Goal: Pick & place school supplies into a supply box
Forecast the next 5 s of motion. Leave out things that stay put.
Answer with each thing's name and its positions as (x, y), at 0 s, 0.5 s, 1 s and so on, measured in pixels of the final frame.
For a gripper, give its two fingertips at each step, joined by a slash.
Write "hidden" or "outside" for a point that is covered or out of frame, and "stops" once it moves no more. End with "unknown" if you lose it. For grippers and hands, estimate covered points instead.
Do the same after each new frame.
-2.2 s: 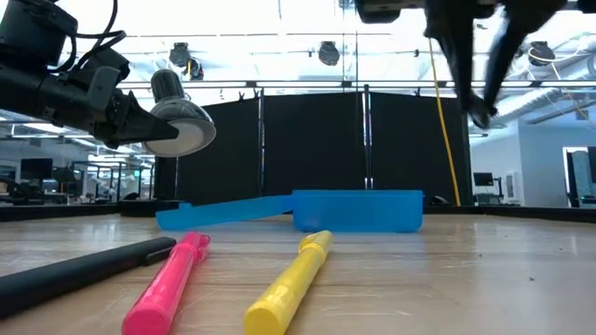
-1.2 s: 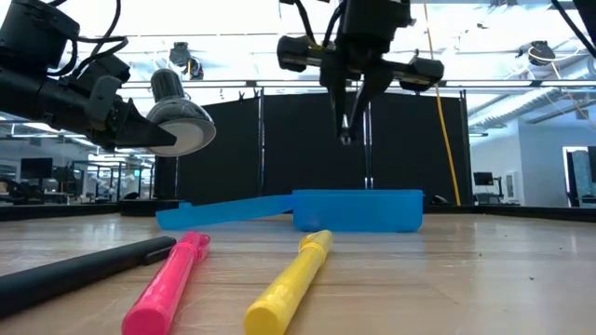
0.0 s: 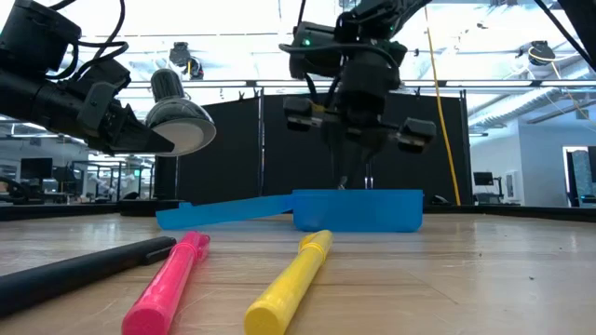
robot's left gripper: (175, 146)/(175, 145) (175, 145)/(175, 144) (175, 145)/(175, 144) (174, 146)/(174, 146) (174, 147)/(174, 146) (170, 146)/(169, 144) (163, 140)/(161, 139) (187, 81)/(186, 79) outside outside (89, 85)/(98, 76)
robot's right gripper: (337, 197)/(332, 196) (336, 213)/(332, 211) (346, 230)/(341, 228) (340, 216)/(325, 211) (347, 3)/(342, 3) outside (464, 45)/(464, 45) (472, 80)/(471, 80) (476, 45)/(476, 45) (498, 26)/(498, 26) (499, 22)/(499, 22)

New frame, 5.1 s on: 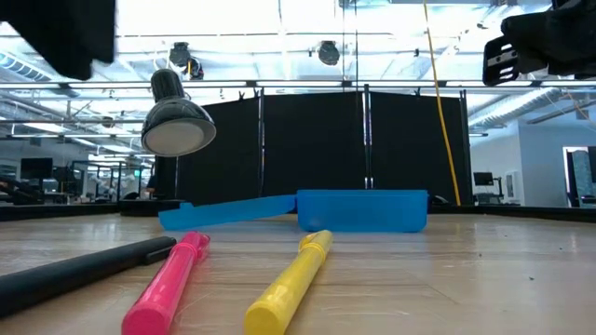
black pen: (82, 273) (82, 273) (82, 273) (90, 262) (99, 251) (81, 113) hidden (352, 96) (345, 136) (335, 190) hidden
pink highlighter: (169, 284) (169, 284) (169, 284) (156, 276) (144, 269) stops
robot's left gripper: (99, 82)/(116, 68) (66, 204)/(138, 177) (24, 329)/(87, 333) outside (88, 267)/(92, 268) (39, 203)/(45, 202) outside (336, 41)/(341, 37) (360, 174)/(364, 171) (331, 199)/(335, 197) (329, 213)/(334, 212)
robot's right gripper: (499, 24)/(499, 24) (499, 36)/(499, 36) stops

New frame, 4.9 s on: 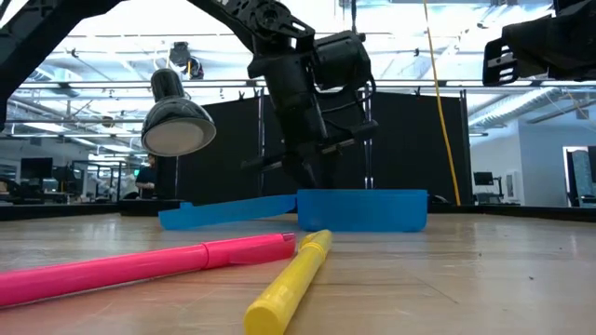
pink highlighter: (142, 267) (142, 267) (142, 267) (142, 267) (142, 267) (142, 267) (142, 267) (142, 266) (157, 260) (183, 250) (202, 224)
yellow highlighter: (291, 283) (291, 283) (291, 283) (291, 283) (291, 283) (291, 283) (291, 283) (291, 283) (279, 276) (261, 263) (266, 262)
robot's left gripper: (329, 213)/(333, 212) (325, 206)/(344, 200) (303, 75)/(323, 50) (169, 38)/(177, 16) (122, 189)/(124, 189) (139, 190)/(139, 163) (159, 212)/(164, 202) (127, 294)/(134, 307) (138, 279)/(137, 287) (143, 277)/(128, 302) (154, 303)/(150, 308)
robot's right gripper: (499, 33)/(499, 33) (499, 35)/(499, 35) (501, 52)/(501, 52) stops

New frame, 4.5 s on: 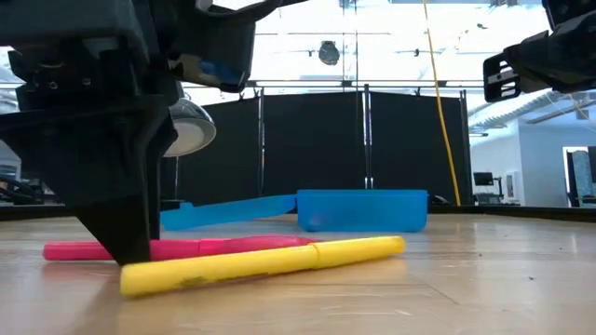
pink highlighter: (183, 250) (202, 224) (221, 198) (262, 176) (318, 157) (343, 169) (347, 202) (344, 212) stops
yellow highlighter: (261, 263) (266, 262) (272, 261) (269, 265) (262, 272) stops
robot's left gripper: (143, 277)/(128, 302) (154, 303)/(150, 308) (173, 263)/(173, 264) (301, 117)/(306, 114) (345, 137)/(351, 134) (337, 201)/(342, 199) (351, 210)/(358, 208) (340, 153)/(368, 140) outside outside outside
robot's right gripper: (500, 54)/(500, 54) (500, 54)/(500, 54) (500, 54)/(500, 54) (501, 54)/(501, 54) (500, 45)/(500, 45) (500, 45)/(500, 45) (500, 45)/(500, 45) (506, 46)/(506, 46) (526, 65)/(526, 65) (520, 5)/(520, 5) outside

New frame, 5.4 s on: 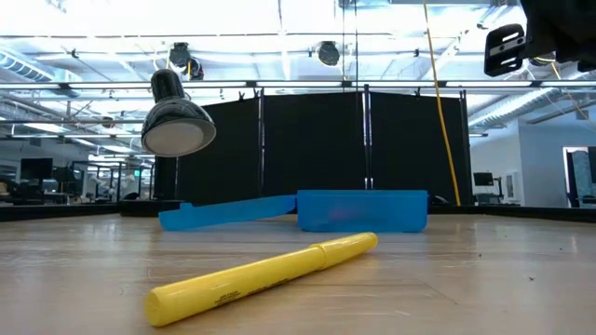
yellow highlighter: (259, 275) (259, 275) (259, 275) (259, 275) (259, 275) (259, 275) (259, 275) (259, 275) (314, 260) (394, 192) (404, 132)
robot's left gripper: outside outside (136, 23)/(135, 23) (138, 68)/(137, 67) (139, 64)/(136, 61) (139, 72)/(136, 69) (136, 89)/(133, 87) (136, 92)/(133, 90) (135, 91)/(131, 89) (135, 93)/(132, 91) (132, 108)/(129, 106)
robot's right gripper: outside outside (460, 27)/(460, 27) (367, 38)/(367, 38) (296, 35)/(287, 43) (231, 31)/(202, 55) (236, 167)/(201, 163) (266, 301)/(223, 275) outside (377, 180)/(371, 179) (392, 138)/(388, 137)

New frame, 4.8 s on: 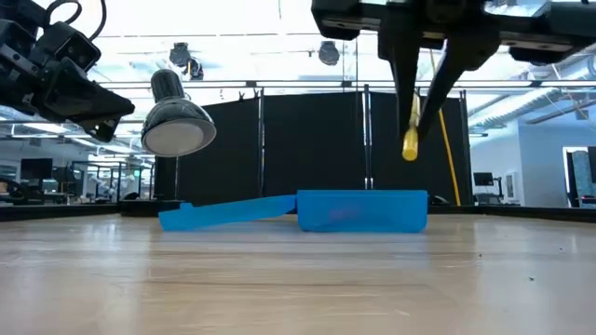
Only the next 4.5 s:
pink highlighter: (342, 214) (342, 214) (342, 214) (342, 214) (342, 214) (344, 214) (348, 214) (352, 214) stops
yellow highlighter: (412, 130) (393, 134) (374, 137) (355, 140) (357, 191) (360, 210) (362, 212) stops
robot's left gripper: (132, 106)/(129, 104) (132, 108)/(129, 105) (132, 104)/(129, 101) (127, 103)/(123, 101) (126, 106)/(122, 104) (125, 109)/(122, 107) (126, 111)/(123, 109) (137, 81)/(134, 80) (139, 74)/(138, 74) (140, 79)/(139, 79)
robot's right gripper: (402, 150)/(397, 148) (371, 128)/(367, 127) (337, 152)/(333, 151) (343, 171)/(339, 170) (348, 217)/(345, 216) (358, 225)/(345, 221) (340, 141)/(328, 135) outside (449, 44)/(449, 44) (449, 79)/(449, 79)

